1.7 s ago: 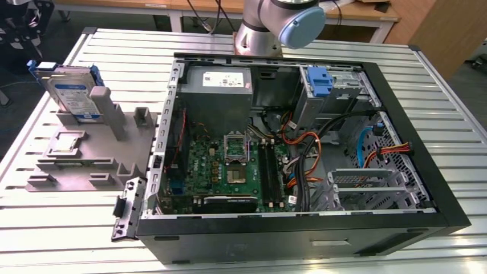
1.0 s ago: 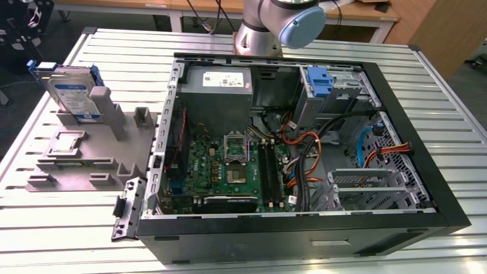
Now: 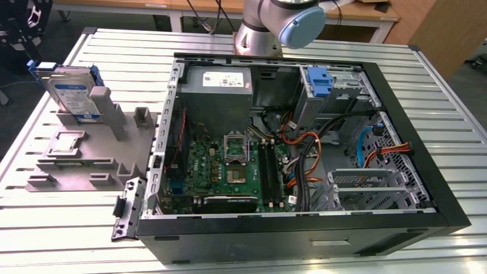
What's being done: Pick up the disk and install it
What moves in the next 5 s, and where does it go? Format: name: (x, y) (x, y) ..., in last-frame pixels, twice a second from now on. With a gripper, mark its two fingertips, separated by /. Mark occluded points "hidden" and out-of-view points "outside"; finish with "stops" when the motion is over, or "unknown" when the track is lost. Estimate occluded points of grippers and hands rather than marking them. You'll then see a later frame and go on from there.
gripper: (38, 62)/(38, 62) (38, 62)/(38, 62) (38, 62)/(38, 62) (39, 63)/(38, 63) (40, 61)/(40, 61) (42, 60)/(42, 60) (42, 61)/(42, 61) (43, 61)/(42, 61) (47, 60)/(39, 67) (51, 60)/(37, 72) (55, 58)/(35, 76)

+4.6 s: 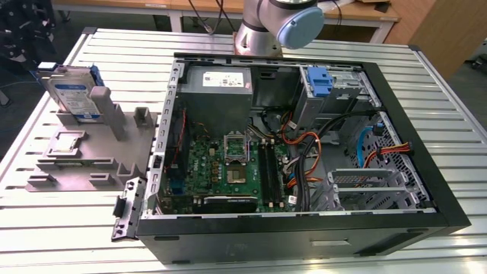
gripper: (53, 59)/(36, 73) (55, 58)/(36, 77) (54, 63)/(37, 82) (55, 66)/(38, 84) (55, 68)/(41, 87) (56, 70)/(43, 89) (57, 73)/(46, 88) (58, 73)/(47, 89) (59, 75)/(48, 91) stops

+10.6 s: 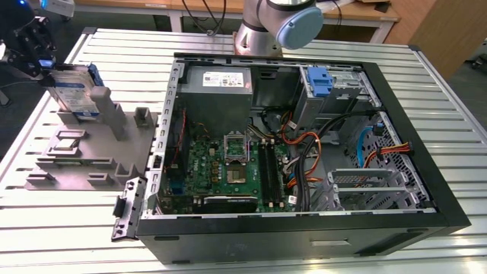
hard disk in blue caddy: (73, 91) (72, 90) (71, 88) (70, 87) (69, 85) (68, 84) stops
gripper: (55, 78)/(49, 88) (54, 77)/(48, 86) (53, 75)/(47, 84) (52, 73)/(45, 82) (51, 71)/(44, 81) (50, 70)/(43, 79) stops

